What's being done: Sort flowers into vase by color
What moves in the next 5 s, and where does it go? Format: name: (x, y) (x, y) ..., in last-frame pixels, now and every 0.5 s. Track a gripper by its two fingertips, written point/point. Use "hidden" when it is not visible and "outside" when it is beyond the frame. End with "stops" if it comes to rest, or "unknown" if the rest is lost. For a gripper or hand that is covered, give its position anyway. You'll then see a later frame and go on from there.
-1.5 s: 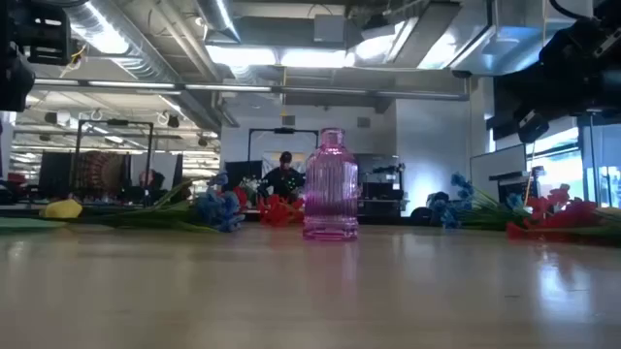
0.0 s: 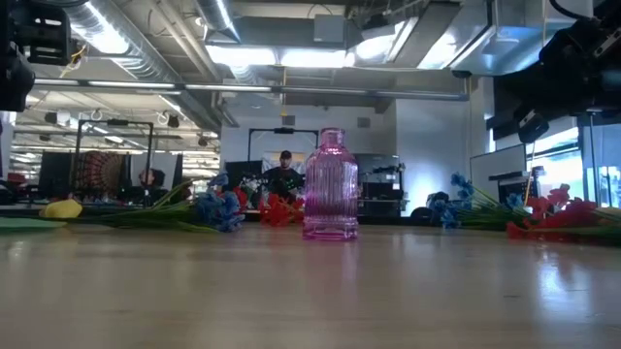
red flower bunch: (574, 219) (574, 219) (574, 219) (574, 219) (574, 219) (574, 219) (574, 220) (572, 222) (524, 219) (477, 220) (447, 182)
yellow tulip: hidden hidden hidden hidden hidden hidden hidden hidden (577, 231) (548, 229) (533, 228)
robot's right gripper: (500, 89)/(499, 89) (500, 89)/(499, 90) (493, 67)/(493, 67) (487, 67)/(486, 67) (449, 84)/(448, 84) (485, 111)/(490, 124) (577, 188)/(603, 185) (608, 235)/outside (513, 216)/(515, 215) (485, 208)/(497, 209) (486, 241)/(493, 241)

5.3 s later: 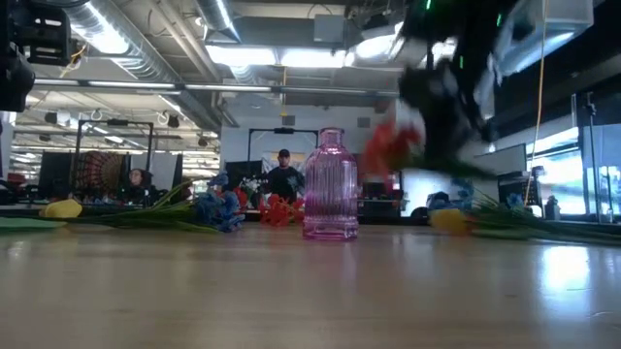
red flower bunch: (429, 159) (421, 97) (413, 36) (379, 22) (346, 24) (345, 45) (342, 78) (345, 90) (347, 102) stops
yellow tulip: (524, 228) (550, 229) (575, 230) (580, 231) stops
robot's left gripper: outside outside outside outside outside outside outside outside (215, 3)/outside (257, 88)/(259, 75) (284, 163)/(293, 158)
robot's right gripper: (427, 165)/(429, 167) (432, 68)/(433, 70) (411, 50)/(412, 52) outside outside (329, 29)/(330, 33) (335, 42)/(339, 54) (370, 53)/(373, 70) (412, 38)/(409, 64) (451, 5)/(437, 38) (463, 7)/(447, 39)

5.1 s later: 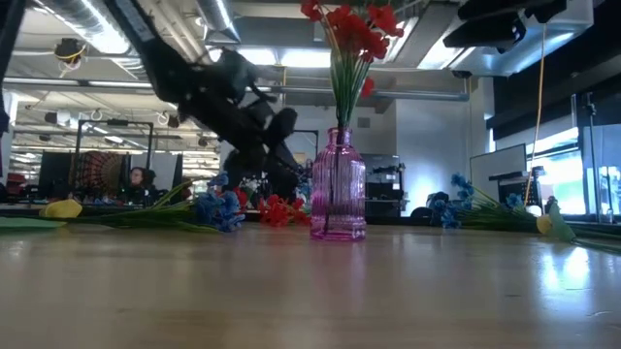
red flower bunch: (278, 211) (278, 211) (279, 214) (274, 160) (252, 48) (336, 59) (419, 70) (411, 59) (403, 48) (347, 25) (328, 27)
robot's left gripper: (288, 171)/(298, 167) (285, 206)/(295, 204) (278, 223)/(286, 223) (270, 134)/(271, 134) outside outside outside outside outside (225, 48)/(218, 39) (213, 100)/(208, 94)
robot's right gripper: (463, 14)/(447, 44) (454, 28)/(443, 54) (452, 33)/(441, 58) (457, 30)/(443, 57) outside outside outside outside outside outside outside

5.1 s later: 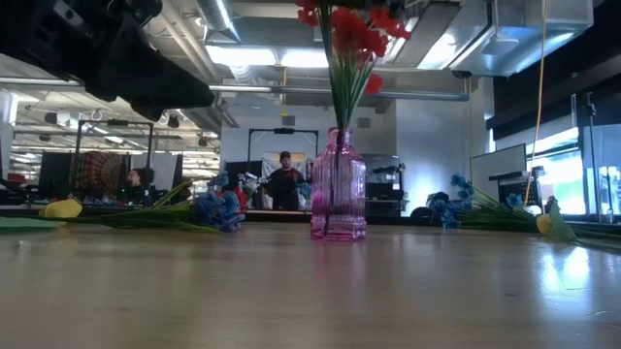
pink glass vase: (338, 185) (343, 185) (347, 184) (351, 184) (354, 183) (354, 183) (354, 183) (366, 183) (366, 183) (369, 184) (388, 186)
red flower bunch: (349, 102) (353, 98) (356, 95) (359, 94) (362, 92) (361, 95) (360, 98) (368, 98) (370, 97) (373, 96) (389, 98)
red flower bunch: (328, 29) (329, 31) (331, 29) (340, 27) (349, 24) (353, 29) (356, 34) (364, 44) (361, 39) (364, 41) (392, 64)
robot's left gripper: (213, 99)/(208, 93) (212, 94)/(207, 87) (213, 94)/(208, 88) (213, 94)/(208, 88) (213, 94)/(207, 88) (213, 94)/(208, 88) (214, 89)/(209, 82) (213, 87)/(208, 80) (204, 52)/(197, 42) stops
robot's right gripper: outside/(304, 0) outside outside outside outside outside (318, 15)/(319, 16) (328, 47)/(337, 54) (348, 10)/(357, 24) (367, 18)/(368, 20) (414, 87)/(414, 88)

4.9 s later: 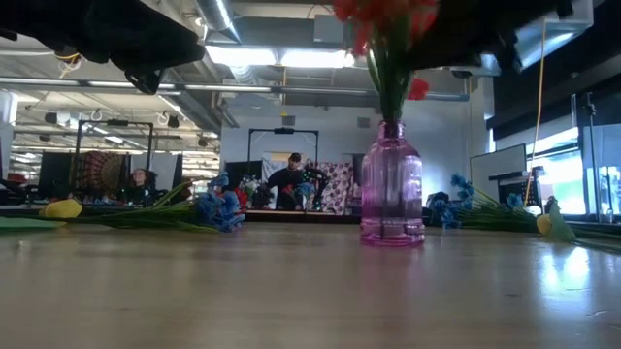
pink glass vase: (392, 186) (374, 184) stops
red flower bunch: (393, 60) (387, 78) (389, 81) (395, 84) stops
red flower bunch: (212, 206) (212, 206) (212, 206) (212, 206) (212, 206) (212, 206) (213, 207) (231, 120) hidden hidden (335, 17)
robot's left gripper: (204, 52)/(197, 43) (212, 60)/(208, 51) (206, 112)/(208, 108) (173, 177)/(179, 177) (167, 194)/(180, 198) (168, 206)/(181, 211) (178, 208)/(179, 208) (213, 116)/(213, 116) outside outside outside
robot's right gripper: (407, 74)/(408, 75) (399, 78)/(410, 87) (401, 29)/(413, 50) outside outside outside outside outside outside outside outside

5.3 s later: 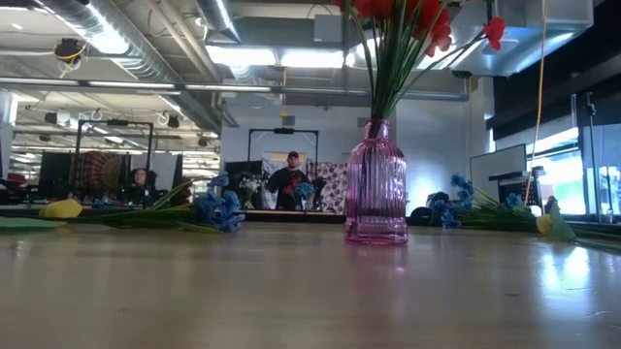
pink glass vase: (376, 184) (376, 184) (381, 184) (387, 183) (398, 182) (399, 182) (398, 182) (397, 182) (400, 183) (394, 183) (383, 183)
red flower bunch: (386, 94) (386, 94) (392, 93) (400, 91) (408, 87) (408, 87) (406, 87) (403, 87) (402, 90) (397, 93) (390, 92)
red flower bunch: (397, 85) (397, 85) (398, 84) (400, 82) (407, 79) (405, 79) (408, 79) (411, 80) (411, 85) (407, 87) (397, 85)
red flower bunch: (345, 15) (415, 27) (434, 29) (441, 29) (424, 29) (411, 28) (408, 35) (408, 47) (414, 66) (413, 76) (404, 73)
robot's left gripper: outside outside (313, 160)/(318, 158) (351, 181)/(356, 180) (353, 173)/(359, 171) (350, 166)/(356, 164) (348, 165)/(354, 163) (349, 159)/(356, 156) (349, 157)/(356, 154) (350, 147)/(356, 144) (348, 120)/(354, 116)
robot's right gripper: outside outside outside outside outside outside outside outside (371, 52)/(372, 53) (369, 67)/(371, 69) (343, 16)/(359, 35)

